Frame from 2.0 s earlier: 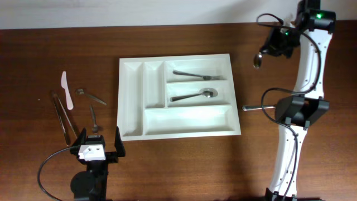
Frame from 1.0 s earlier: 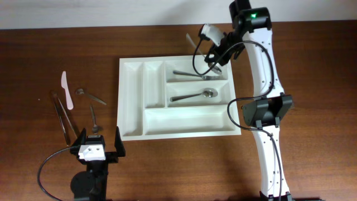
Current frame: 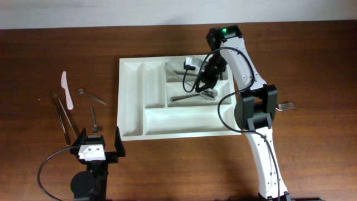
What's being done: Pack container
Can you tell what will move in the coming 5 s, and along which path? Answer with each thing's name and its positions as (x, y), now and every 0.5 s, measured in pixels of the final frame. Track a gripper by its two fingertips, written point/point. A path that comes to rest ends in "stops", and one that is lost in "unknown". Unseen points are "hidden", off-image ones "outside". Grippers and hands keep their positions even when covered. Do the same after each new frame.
large metal spoon: (195, 88) (195, 93) (195, 97) stops
robot's right gripper: (197, 92)/(197, 91) (196, 95)/(198, 89) (197, 74)/(203, 65) (243, 33)/(263, 33) (264, 35)/(288, 38) (272, 64)/(301, 69) (259, 81)/(275, 93) (269, 85)/(276, 105) (266, 95)/(271, 110) (266, 98)/(271, 113) (270, 102)/(274, 118)

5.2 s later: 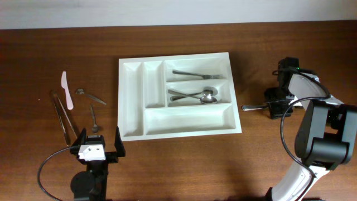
metal fork: (269, 107) (269, 109) (277, 85) (285, 61) (252, 60) (210, 65) (193, 68) (197, 70) stops
robot's left gripper: (86, 129)/(116, 128) (86, 129)/(116, 128) (86, 129)/(116, 128) (86, 129)/(116, 128) (86, 129)/(116, 128) (86, 129)/(116, 128) (86, 129)/(116, 128) (86, 129)/(116, 128) (86, 129)/(116, 128) (81, 134)/(110, 127) (57, 140)/(92, 127)
robot's right gripper: (270, 105)/(274, 119) (270, 109)/(272, 112) (271, 107)/(271, 107) (286, 60)/(286, 61) (256, 40)/(256, 41) (203, 60)/(204, 60) (191, 59)/(197, 70) (197, 55)/(208, 68) (292, 52)/(311, 71) (292, 56)/(315, 72) (292, 56)/(314, 72)

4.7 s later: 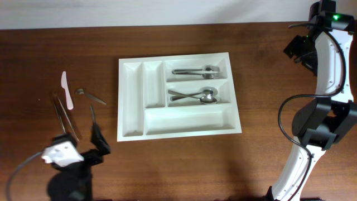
metal tongs: (64, 117) (64, 117) (64, 117) (64, 117) (64, 117) (64, 117) (64, 117) (63, 118) (70, 114) (116, 89) (161, 77)
robot's left gripper: (61, 134)/(94, 123) (81, 132)/(112, 123) (103, 114)/(123, 103) (46, 136)/(59, 119) (51, 142)/(65, 127) (56, 132)/(73, 117) (58, 129)/(72, 117) (66, 127)/(68, 125) (68, 128)/(68, 127) (79, 71)/(80, 70) (158, 87)/(159, 88)

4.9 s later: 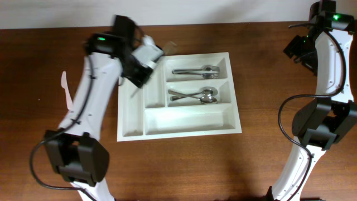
metal tongs: (153, 69) (191, 105) (187, 127) (187, 123) (185, 118) stops
robot's left gripper: (147, 79)/(148, 80) (185, 108)/(185, 109) (177, 129)/(178, 130) (181, 117)/(182, 125) (179, 103)/(181, 120) (161, 49)/(179, 71) (85, 63)/(113, 59) (77, 98)/(96, 80) (84, 103)/(95, 84) (84, 107)/(94, 89) (86, 99)/(88, 94)

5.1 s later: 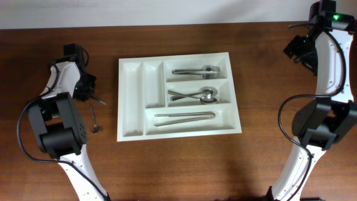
small metal teaspoon: (90, 96) (86, 87) (83, 78) (102, 79) (124, 88) (126, 92) (128, 96) stops
robot's left gripper: (87, 99)/(89, 95) (90, 99)/(90, 99) (83, 79)/(83, 79) (113, 73)/(113, 73) (127, 88)/(127, 88) (119, 92)/(138, 90) (115, 70)/(135, 68) (52, 80)/(71, 69) (70, 111)/(86, 102) (65, 101)/(83, 95) (62, 97)/(78, 90)

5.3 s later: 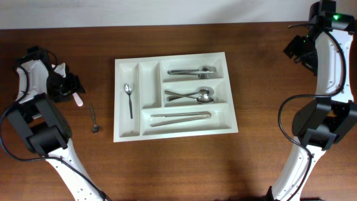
white plastic knife: (71, 90) (71, 90) (71, 90) (70, 90) (66, 92) (66, 92) (64, 88) (76, 75) (119, 73) (154, 74) (155, 84)
robot's left gripper: (72, 100)/(86, 93) (72, 103)/(85, 97) (70, 110)/(83, 103) (66, 106)/(80, 99) (71, 103)/(74, 101) (71, 104)/(74, 102) (66, 96)/(70, 94) (79, 79)/(82, 78) (123, 75)/(126, 74) (157, 83)/(161, 83) (153, 93)/(157, 93)

